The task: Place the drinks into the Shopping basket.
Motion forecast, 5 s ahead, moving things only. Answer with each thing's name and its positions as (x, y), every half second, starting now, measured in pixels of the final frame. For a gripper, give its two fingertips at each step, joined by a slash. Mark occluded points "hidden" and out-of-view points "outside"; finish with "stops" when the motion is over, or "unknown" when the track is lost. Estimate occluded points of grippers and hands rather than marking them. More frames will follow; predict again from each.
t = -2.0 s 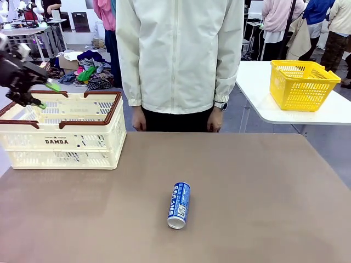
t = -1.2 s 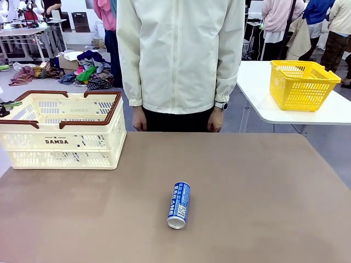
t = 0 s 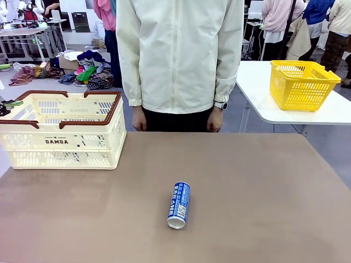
robot's left gripper: (7, 68)/(21, 102) (22, 76)/(29, 110) (101, 124)/(85, 157) (116, 122)/(97, 155) (157, 157)/(128, 184) (217, 195)/(178, 207) (217, 195)/(178, 207) (215, 195)/(177, 203) (192, 177)/(160, 182) (195, 188)/(164, 191) (196, 195)/(165, 193)

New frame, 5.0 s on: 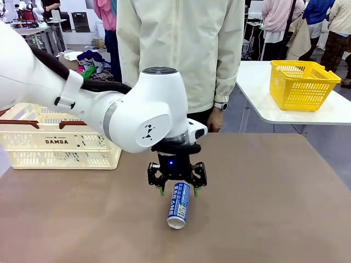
blue drink can: (179, 205) (179, 205) (179, 205) (179, 205) (179, 205) (179, 206) (180, 199) (150, 160) (120, 125) (103, 116) (83, 104)
robot's left gripper: (196, 195)/(165, 193) (197, 197)/(170, 186) (194, 197)/(166, 189) (192, 210)/(166, 203) (193, 213)/(166, 206) (190, 212)/(170, 206) (192, 211)/(172, 206) (179, 173)/(154, 169) (144, 138)/(116, 139) (140, 135)/(113, 137) (96, 113)/(76, 117)

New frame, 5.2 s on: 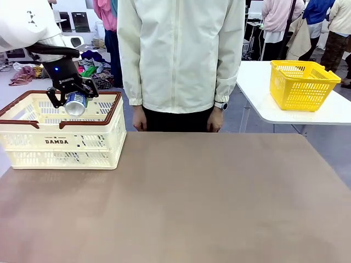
blue drink can: (77, 102) (81, 106) (85, 109) (84, 112) (87, 123) (83, 135) (77, 147) (75, 152) stops
robot's left gripper: (94, 110)/(74, 115) (97, 113)/(77, 117) (101, 115)/(84, 117) (99, 119)/(82, 121) (102, 130)/(86, 132) (104, 133)/(88, 135) (105, 129)/(85, 131) (103, 123)/(81, 125) (82, 84)/(63, 93) (17, 70)/(16, 96) outside/(4, 103)

